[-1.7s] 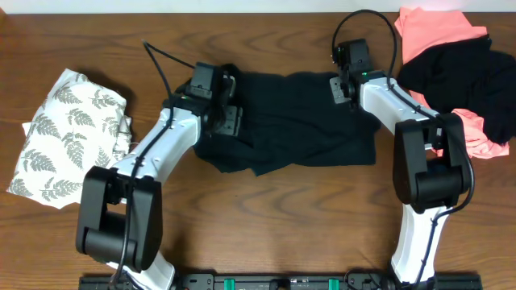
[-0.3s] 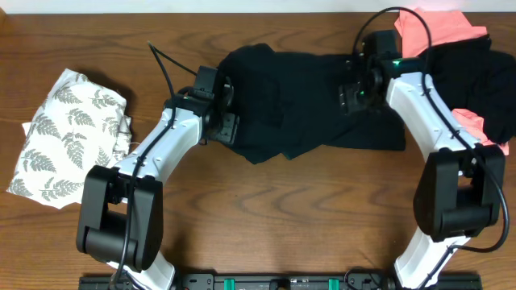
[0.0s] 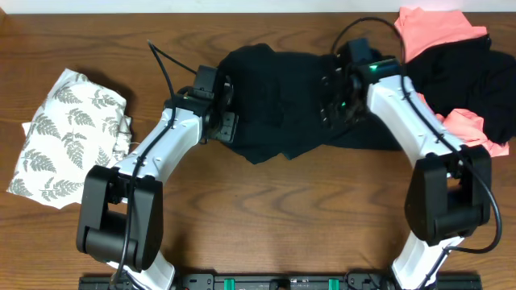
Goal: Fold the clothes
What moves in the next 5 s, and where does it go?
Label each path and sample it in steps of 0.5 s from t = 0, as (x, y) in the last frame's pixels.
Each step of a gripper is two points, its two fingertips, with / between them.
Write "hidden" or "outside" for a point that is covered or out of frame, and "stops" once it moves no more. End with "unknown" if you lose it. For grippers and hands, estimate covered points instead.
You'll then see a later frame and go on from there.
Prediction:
black shirt: (305, 101) (305, 101) (305, 101) (303, 101) (296, 102) (276, 105) (276, 105) (279, 104) (282, 104) stops
robot's left gripper: (208, 125)/(230, 130) (212, 125)/(231, 129) (213, 123)/(228, 126) (233, 125)/(236, 126) (214, 127)/(214, 127) (191, 124)/(192, 124) (187, 113)/(190, 113) (189, 115)/(192, 115) (188, 117)/(192, 118) (218, 131)/(227, 132) (226, 156)/(245, 159)
robot's right gripper: (323, 124)/(350, 117) (321, 145)/(347, 138) (332, 142)/(359, 140) (329, 126)/(355, 126) (353, 118)/(382, 121) (352, 150)/(380, 153) (348, 164)/(364, 167) (355, 164)/(355, 164) (381, 123)/(381, 123) (385, 126)/(385, 126) (386, 127)/(386, 127)

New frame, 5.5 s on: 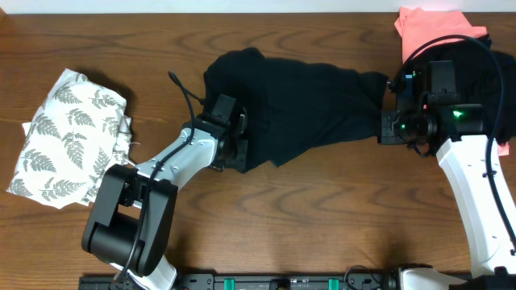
black shirt: (285, 105) (285, 105) (285, 105) (285, 105) (285, 106) (286, 107) (286, 118) (285, 131) (289, 136) stops
robot's left gripper: (233, 160)/(240, 161) (229, 143)/(233, 143) (224, 163)/(245, 161) (230, 166)/(250, 161) (236, 167)/(249, 160) (241, 164)/(241, 163) (210, 143)/(210, 142) (201, 143)/(201, 143) (197, 154)/(205, 150) (232, 173)/(247, 169) (234, 180)/(251, 174)
robot's right gripper: (386, 127)/(386, 127) (388, 128)/(388, 128) (389, 128)/(389, 128) (389, 128)/(389, 128) (389, 127)/(389, 127) (389, 128)/(389, 128) (393, 145)/(393, 145) (396, 153)/(401, 153) (384, 156)/(416, 159) (371, 182)/(401, 189) (365, 197)/(385, 206)

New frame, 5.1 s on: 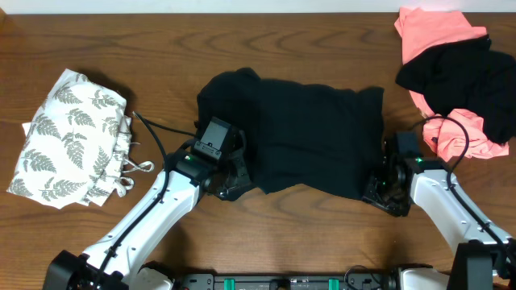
robot's left gripper: (235, 179)/(251, 174) (235, 179)/(252, 174) (234, 179)/(251, 175) (234, 185)/(252, 180) (242, 197)/(265, 193) (225, 200)/(248, 189) (227, 205)/(249, 189) (232, 200)/(249, 187) (240, 193)/(241, 193) (233, 182)/(234, 182) (217, 173)/(218, 173)
robot's right gripper: (366, 199)/(382, 206) (367, 188)/(375, 194) (373, 196)/(373, 196) (384, 154)/(384, 154) (382, 151)/(382, 151) (381, 151)/(381, 151) (381, 151)/(381, 151) (381, 151)/(381, 151) (381, 151)/(381, 151) (387, 160)/(387, 160) (391, 175)/(391, 175)

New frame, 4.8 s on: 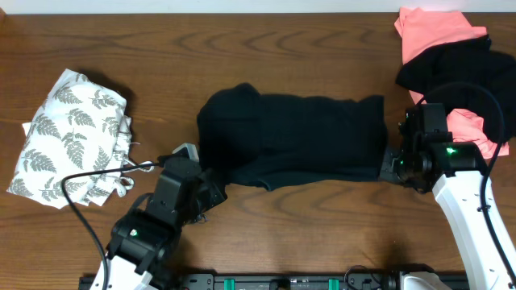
black shirt: (288, 138) (286, 134) (293, 133) (294, 132) (290, 130) (285, 128) (287, 128) (291, 129) (300, 130) (314, 132) (322, 131)
robot's left gripper: (222, 178)/(223, 178) (209, 155)/(209, 155) (221, 131)/(221, 131) (218, 105)/(218, 105) (209, 96)/(209, 96) (178, 90)/(198, 86) (219, 123)/(237, 123) (225, 132)/(243, 133) stops
robot's right gripper: (391, 171)/(391, 171) (390, 160)/(390, 160) (386, 131)/(386, 131) (376, 119)/(376, 119) (376, 111)/(376, 111) (366, 123)/(399, 127) (365, 140)/(397, 148) (364, 140)/(387, 150) (379, 148)/(379, 148) (404, 135)/(404, 135) (412, 127)/(412, 127)

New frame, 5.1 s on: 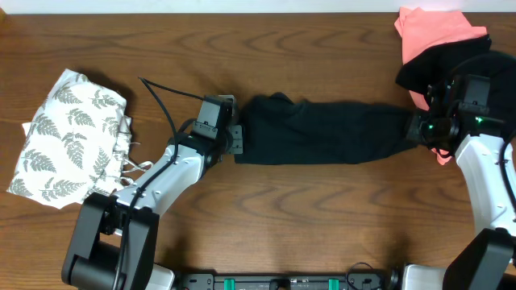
black shirt: (323, 131) (325, 132) (324, 133) (318, 138) (310, 147) stops
robot's left gripper: (225, 134)/(243, 135) (239, 138)/(256, 139) (240, 137)/(257, 138) (222, 146)/(232, 144) (213, 144)/(223, 142) stops
robot's right gripper: (412, 128)/(412, 128) (416, 131)/(416, 131) (415, 132)/(415, 132) (407, 139)/(419, 143) (398, 140)/(422, 149) (386, 135)/(411, 147) (369, 134)/(382, 144) (379, 139)/(394, 150) (400, 158)/(423, 175) (388, 149)/(410, 164) (384, 151)/(401, 164)

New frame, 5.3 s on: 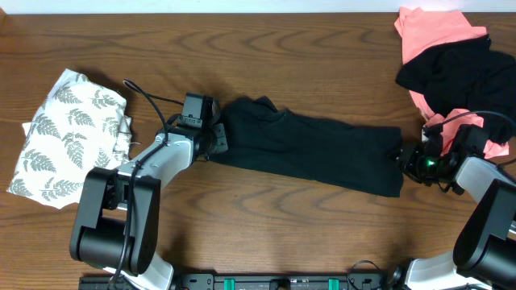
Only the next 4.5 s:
black shirt: (309, 148) (326, 148) (344, 148) (353, 147) (327, 144) (304, 147) (297, 149) (292, 151) (289, 154) (289, 155)
robot's left gripper: (213, 142)/(223, 140) (213, 141)/(223, 140) (205, 134)/(230, 131) (203, 127)/(229, 124) (180, 116)/(209, 111) (175, 119)/(205, 115) (175, 120)/(205, 116) (175, 120)/(205, 116) (175, 120)/(205, 116) (219, 126)/(236, 126)
robot's right gripper: (386, 158)/(395, 166) (406, 177)/(406, 177) (443, 146)/(443, 146) (430, 113)/(430, 113) (329, 101)/(329, 101) (280, 132)/(280, 132) (305, 109)/(305, 109) (276, 134)/(276, 134) (252, 154)/(279, 140) (306, 138)/(314, 136)

